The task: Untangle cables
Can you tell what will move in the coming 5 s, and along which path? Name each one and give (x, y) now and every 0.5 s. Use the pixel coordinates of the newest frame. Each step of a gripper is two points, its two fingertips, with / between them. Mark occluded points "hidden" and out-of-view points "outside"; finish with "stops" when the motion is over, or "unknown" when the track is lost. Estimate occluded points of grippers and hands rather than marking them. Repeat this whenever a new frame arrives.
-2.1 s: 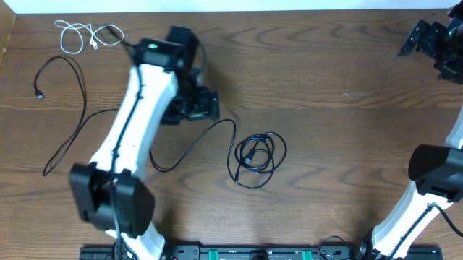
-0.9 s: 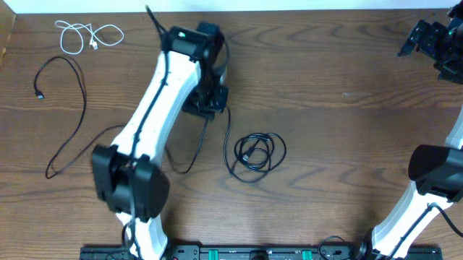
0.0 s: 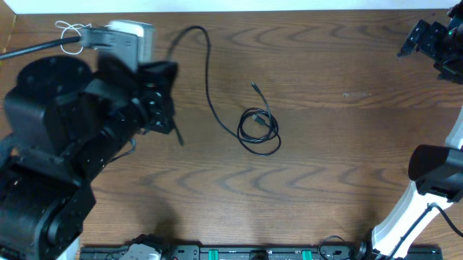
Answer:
long black cable: (141, 101) (103, 103) (58, 112) (62, 110) (58, 112) (53, 116) (50, 104) (46, 88) (44, 100) stops
robot's left gripper: (174, 65)/(177, 65) (89, 21)/(91, 20) outside (52, 94)/(62, 70) (31, 139)/(42, 112) (22, 181)/(28, 156) (37, 163)/(38, 158) (7, 117)/(7, 115) outside outside/(14, 111) (63, 91)/(90, 77)

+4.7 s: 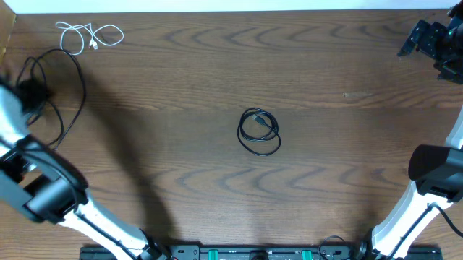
long black cable: (45, 103) (43, 103) (43, 103) (33, 111) (26, 117) stops
robot's left gripper: (22, 114)/(45, 91) (66, 99)/(93, 87) (71, 105)/(86, 100) (59, 115)/(60, 114) (38, 122)/(62, 107) (100, 76)/(118, 65) (216, 103)/(234, 101) (240, 130)/(260, 133) (243, 133)/(257, 130) (240, 139)/(252, 133) (244, 136)/(253, 131)

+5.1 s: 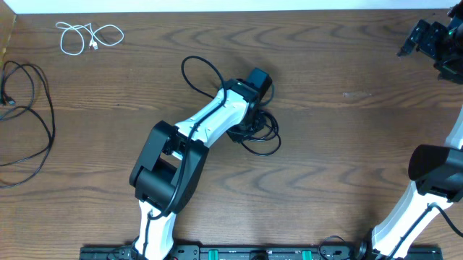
robot's left gripper: (244, 137)/(254, 131) (249, 137)/(257, 132) (251, 136)/(255, 134) (251, 133)/(252, 132) (244, 105)/(261, 99) (241, 136)/(261, 129) (249, 140)/(255, 137) (250, 139)/(257, 135) (251, 138)/(256, 136) (252, 139)/(253, 138) (254, 135)/(255, 134)

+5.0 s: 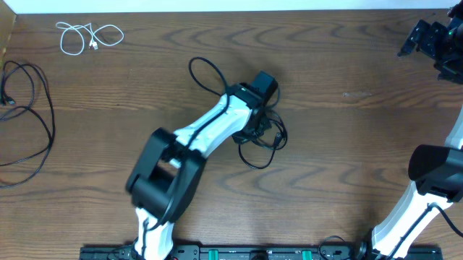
short black USB cable: (263, 138) (268, 118) (257, 126) (243, 147) (237, 150) (237, 150) (237, 150) (237, 150) (237, 150) (238, 149) (216, 133)
robot's left gripper: (254, 135)/(255, 134) (262, 99)/(263, 99) (231, 116)/(233, 116) (239, 141)/(241, 141) (197, 129)/(221, 126) (198, 130)/(227, 128) (204, 130)/(234, 137) (209, 133)/(236, 142) (211, 132)/(233, 142) (222, 137)/(226, 139) (209, 127)/(210, 128)

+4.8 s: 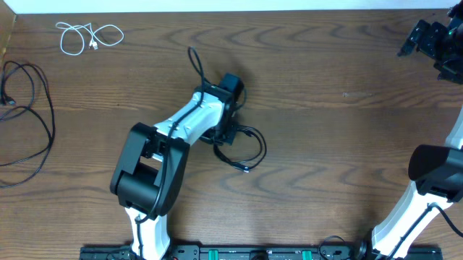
short black USB cable: (239, 148) (182, 111) (130, 91) (98, 101) (91, 110) (91, 111) (91, 113) (92, 112) (94, 111) (89, 135) (86, 149)
robot's left gripper: (217, 140)/(218, 140) (182, 91)/(183, 91) (101, 88)/(102, 87) (76, 83)/(82, 76) (73, 122)/(89, 100) (69, 101)/(83, 81) (44, 81)/(59, 58) (63, 96)/(75, 75) (77, 101)/(77, 100) (59, 129)/(62, 124) (58, 167)/(75, 142)

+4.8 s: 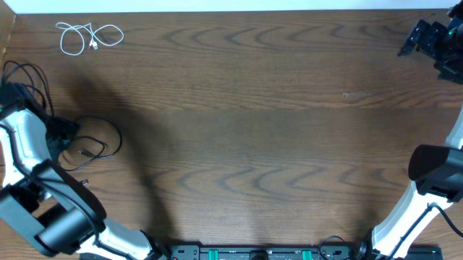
short black USB cable: (86, 149) (86, 149) (85, 149) (88, 142) (92, 130) (95, 118) stops
robot's left gripper: (56, 159)/(72, 134) (35, 184)/(50, 156) (30, 195)/(42, 169) (40, 180)/(42, 176) (67, 170)/(67, 169) (75, 151)/(75, 149) (50, 150)/(58, 116) (89, 105)/(113, 79) (136, 131)/(171, 118) (127, 149)/(164, 133) (127, 149)/(164, 133)
robot's right gripper: (402, 52)/(439, 75) (402, 52)/(439, 75) (402, 52)/(439, 75) (402, 52)/(439, 75) (402, 52)/(439, 75) (402, 52)/(439, 75) (402, 52)/(439, 75) (402, 52)/(439, 75) (402, 52)/(439, 75) (378, 44)/(408, 65) (389, 99)/(430, 115)

